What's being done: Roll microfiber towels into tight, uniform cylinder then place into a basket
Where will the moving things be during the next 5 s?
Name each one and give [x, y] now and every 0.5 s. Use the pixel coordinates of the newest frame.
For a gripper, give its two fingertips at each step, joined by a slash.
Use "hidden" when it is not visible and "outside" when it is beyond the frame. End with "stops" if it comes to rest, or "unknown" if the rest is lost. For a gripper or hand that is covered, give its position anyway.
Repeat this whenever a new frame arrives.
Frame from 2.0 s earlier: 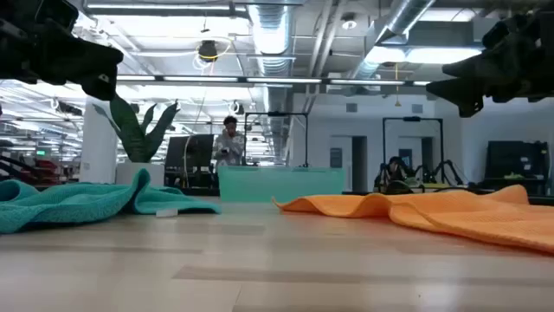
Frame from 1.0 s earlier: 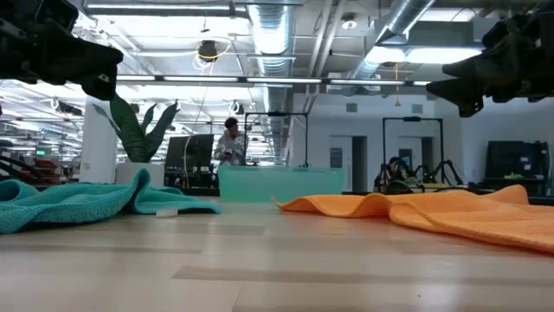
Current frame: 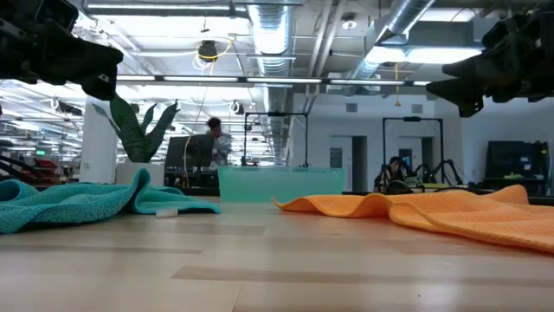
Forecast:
teal microfiber towel: [87, 205] [87, 205] [87, 205] [87, 205] [87, 205] [87, 205] [87, 205] [87, 205] [87, 205] [92, 205] [100, 211]
robot's left gripper: [121, 57]/[121, 57] [121, 57]/[121, 57] [121, 58]/[121, 57] [131, 63]/[113, 50] [137, 12]/outside [122, 85]/[99, 77] [23, 132]/outside outside outside outside outside

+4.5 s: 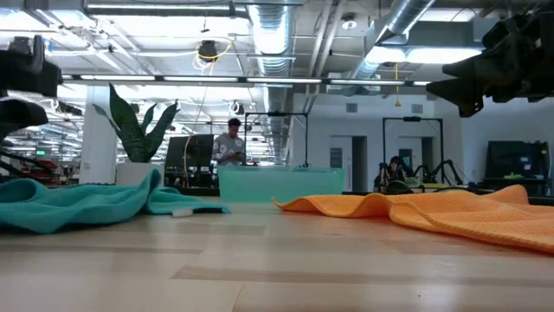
teal microfiber towel: [92, 205] [100, 211] [108, 217] stops
robot's right gripper: [444, 69]/[427, 88] [444, 69]/[427, 88] [444, 61]/[427, 81] [448, 24]/[429, 52] outside/[420, 32] [407, 2]/[387, 35] [402, 6]/[370, 43] [358, 21]/[321, 49] [262, 140]/[242, 133] [216, 224]/[207, 196] [210, 255]/[212, 224]

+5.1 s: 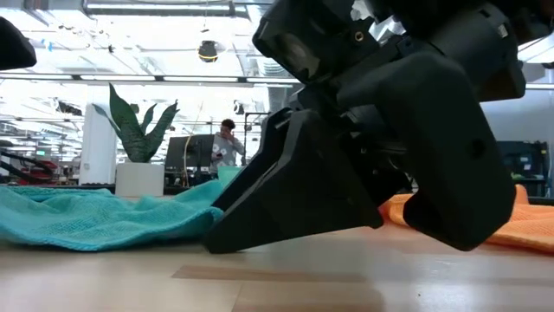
teal microfiber towel: [105, 218] [126, 168] [147, 120] [184, 93] [229, 87] [247, 89] [238, 93] [224, 105] [204, 110] [203, 87] [190, 75]
robot's left gripper: outside outside [10, 31]/[10, 31] outside outside [174, 10]/[174, 10] [169, 28]/[169, 28] [111, 56]/[111, 56] [53, 29]/[53, 29] outside outside
robot's right gripper: [211, 253]/[213, 226] [231, 225]/[231, 224] [268, 9]/[268, 10] outside outside outside [284, 3]/[284, 3] [288, 15]/[288, 15] [318, 8]/[318, 9] outside outside

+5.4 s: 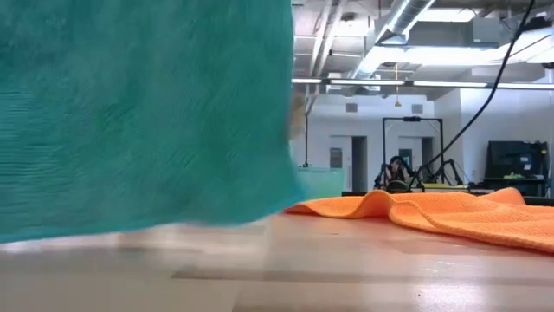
teal microfiber towel: [134, 95] [137, 126] [140, 157] [149, 186] [158, 192] [155, 189] [142, 185] [138, 194] [138, 206] [144, 218] [152, 224]
robot's left gripper: outside outside outside [32, 106]/[32, 106] [61, 120]/[61, 120] [14, 116]/[14, 116] outside outside outside outside [17, 125]/outside
robot's right gripper: outside outside [255, 61]/[256, 62] [270, 125]/[270, 125] [271, 135]/[271, 134] [272, 165]/[272, 164] [278, 158]/[278, 158] [268, 158]/[268, 157] [269, 196]/[269, 196] [270, 201]/[270, 199] [282, 215]/[277, 209]

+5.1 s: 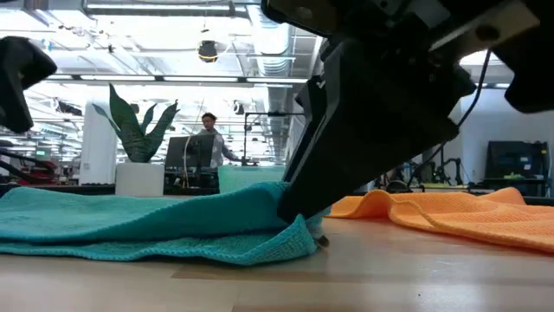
teal microfiber towel: [154, 225] [154, 227] [154, 227] [154, 227] [153, 226] [155, 220] [161, 212] [166, 208] [97, 217] [76, 217] [76, 217]
robot's left gripper: [29, 132]/[3, 126] [44, 151]/[25, 147] [40, 153]/[23, 148] [56, 158]/[56, 158] [54, 219]/[54, 219] [101, 214]/[101, 214] [156, 182]/[156, 182] [186, 222]/[186, 222] outside [54, 109]/[54, 109] [93, 139]/[93, 139]
robot's right gripper: [283, 217]/[277, 210] [273, 116]/[262, 132] [244, 177]/[250, 176] [264, 191]/[264, 191] [296, 169]/[296, 168] [302, 172]/[302, 171] [313, 134]/[313, 134] [317, 120]/[318, 120] [299, 125]/[300, 125] [287, 121]/[288, 121] [287, 121]/[288, 121]

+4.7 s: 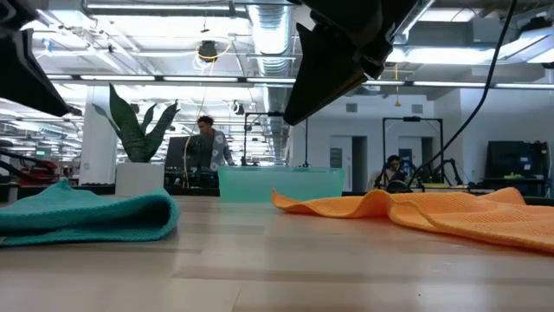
teal microfiber towel: [76, 217] [76, 217] [80, 216] [93, 218] [100, 219] [100, 219] [108, 218] [125, 216] [156, 212] stops
robot's left gripper: [66, 113]/[66, 113] [125, 156]/[125, 156] [150, 198]/[150, 198] [209, 209]/[209, 209] [211, 132]/[211, 132] [109, 121]/[109, 121] [125, 208]/[125, 208] [201, 212]/[201, 212] [220, 193]/[220, 193] [158, 192]/[158, 192] [120, 206]/[120, 206]
robot's right gripper: [287, 121]/[288, 121] [286, 121]/[287, 121] [285, 121]/[286, 121] [284, 120]/[285, 121] [275, 115]/[277, 116] [184, 54]/[186, 57] [177, 46]/[179, 49] [204, 91]/[205, 93] [229, 140]/[231, 141] [227, 141]/[228, 143] [197, 169]/[199, 170]

